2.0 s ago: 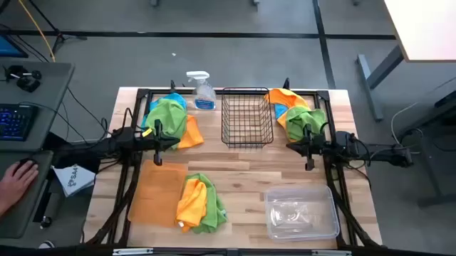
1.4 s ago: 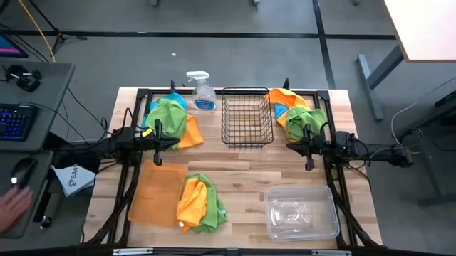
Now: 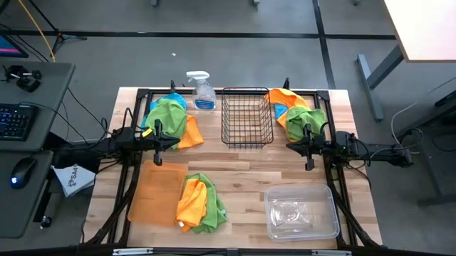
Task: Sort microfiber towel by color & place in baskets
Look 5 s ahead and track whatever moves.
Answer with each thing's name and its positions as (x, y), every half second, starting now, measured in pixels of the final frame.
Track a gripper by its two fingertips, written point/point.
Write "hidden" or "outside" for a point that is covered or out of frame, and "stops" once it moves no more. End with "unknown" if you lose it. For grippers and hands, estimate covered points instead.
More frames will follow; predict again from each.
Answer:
green microfiber towel: (305, 123) (305, 123) (305, 123) (305, 123) (305, 123) (305, 123) (305, 123) (304, 123) (296, 122) (276, 119) (256, 116)
robot's right gripper: (286, 146)/(286, 146) (286, 146)/(286, 146) (286, 146)/(286, 146) (286, 146)/(286, 146) (303, 118)/(303, 118) (307, 96)/(307, 96) (303, 112)/(312, 114) (298, 115)/(310, 117) (298, 119)/(299, 119) (291, 75)/(291, 75) (255, 109)/(255, 109)

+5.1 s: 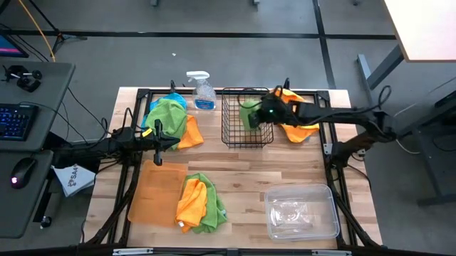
green microfiber towel: (252, 115) (247, 124) (244, 129) stops
green microfiber towel: (167, 122) (167, 122) (167, 122) (167, 122) (167, 123) (168, 124) (188, 112) (227, 104) (250, 108) (254, 113) (249, 122)
robot's left gripper: (180, 141)/(180, 141) (180, 141)/(180, 141) (179, 139)/(179, 139) (171, 109)/(171, 109) (167, 127)/(174, 130) (176, 124)/(183, 126) (190, 107)/(190, 107) (220, 85)/(220, 85) (254, 100)/(254, 100) (255, 100)/(255, 100) (245, 111)/(245, 111)
robot's right gripper: (253, 113)/(253, 113) (246, 113)/(254, 107) (240, 117)/(244, 106) (250, 109)/(257, 96) (262, 107)/(271, 95) (271, 109)/(280, 96) (275, 106)/(285, 94) (289, 87)/(301, 77) stops

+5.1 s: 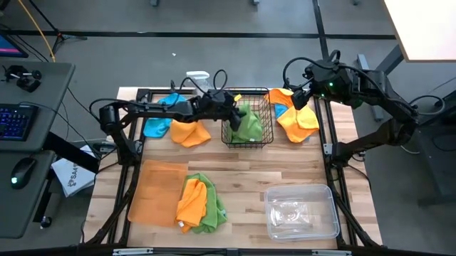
green microfiber towel: (244, 129) (244, 129) (244, 129) (244, 129) (244, 129) (245, 130) (248, 132) (254, 138) stops
green microfiber towel: (248, 124) (248, 124) (247, 124) (247, 124) (247, 124) (247, 126) (250, 130) (257, 135) stops
black wire basket: (247, 117) (247, 117) (247, 117) (247, 117) (247, 117) (247, 117) (249, 119) (258, 124) stops
robot's left gripper: (245, 113)/(246, 115) (239, 124)/(242, 132) (230, 131)/(234, 139) (236, 106)/(242, 114) (243, 91)/(248, 101) (236, 109)/(236, 110) (244, 126)/(244, 126) (253, 118)/(253, 118) (252, 114)/(252, 114) (259, 121)/(260, 125) (236, 109)/(239, 118)
robot's right gripper: (290, 87)/(303, 77) (290, 87)/(302, 77) (291, 86)/(303, 76) (287, 86)/(300, 76) (285, 86)/(299, 76) (289, 88)/(302, 77) (289, 87)/(302, 77) (288, 87)/(302, 77) (283, 100)/(295, 89) (277, 115)/(286, 104) (261, 127)/(267, 116)

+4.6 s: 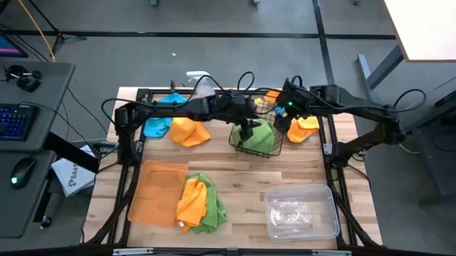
robot's left gripper: (259, 118)/(261, 124) (231, 105)/(234, 113) (207, 92)/(210, 98) (204, 96)/(207, 102) (203, 96)/(207, 102) (202, 95)/(206, 101) (202, 94)/(206, 100) (202, 94)/(206, 99) (202, 94)/(206, 99) (201, 92)/(205, 98) (209, 115)/(211, 120)
robot's right gripper: (275, 118)/(283, 106) (256, 130)/(261, 121) (240, 125)/(240, 125) (258, 130)/(258, 130) (264, 134)/(264, 134) (269, 128)/(269, 128) (289, 102)/(293, 100) (300, 100)/(300, 100) (290, 106)/(290, 106) (281, 102)/(281, 102) (286, 98)/(286, 98)

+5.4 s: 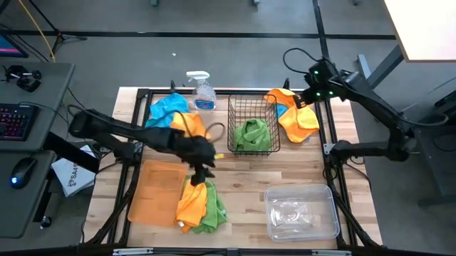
green microfiber towel: (207, 204) (207, 204) (207, 204) (207, 204) (207, 204) (207, 204) (207, 204) (209, 205) (228, 198) (245, 155) (252, 86)
robot's left gripper: (214, 168)/(214, 177) (221, 180)/(217, 188) (217, 189)/(212, 197) (219, 185)/(219, 185) (220, 185)/(218, 187) (217, 199)/(216, 208) (216, 203)/(214, 214) (215, 206)/(215, 207) (224, 197)/(224, 197) (238, 143)/(238, 143) (251, 83)/(251, 83)
robot's right gripper: (301, 99)/(301, 99) (304, 99)/(304, 99) (304, 99)/(304, 99) (305, 98)/(305, 98) (304, 96)/(304, 96) (299, 98)/(299, 98) (291, 110)/(291, 110) (289, 115)/(289, 115) (288, 117)/(288, 117) (293, 112)/(293, 112) (297, 108)/(297, 108)

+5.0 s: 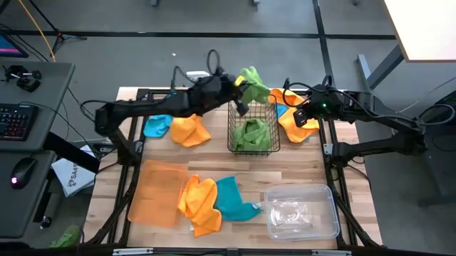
green microfiber towel: (252, 86) (254, 101) (256, 116) (255, 123) stops
orange microfiber towel: (189, 129) (189, 129) (189, 129) (189, 129) (189, 129) (189, 129) (189, 129) (193, 130) (237, 122) (276, 168) (300, 206)
robot's left gripper: (251, 83)/(251, 83) (258, 126)/(258, 126) (256, 134)/(259, 140) (247, 124)/(253, 135) (192, 122)/(203, 128) (167, 122)/(178, 125) (173, 123)/(183, 126) (188, 127)/(188, 127) (230, 121)/(230, 121) (285, 177)/(285, 177) (296, 207)/(296, 207)
robot's right gripper: (297, 108)/(297, 108) (297, 107)/(298, 107) (298, 107)/(298, 107) (307, 113)/(307, 113) (302, 111)/(302, 111) (289, 110)/(289, 110) (286, 112)/(286, 112) (300, 106)/(300, 106) (311, 100)/(311, 100) stops

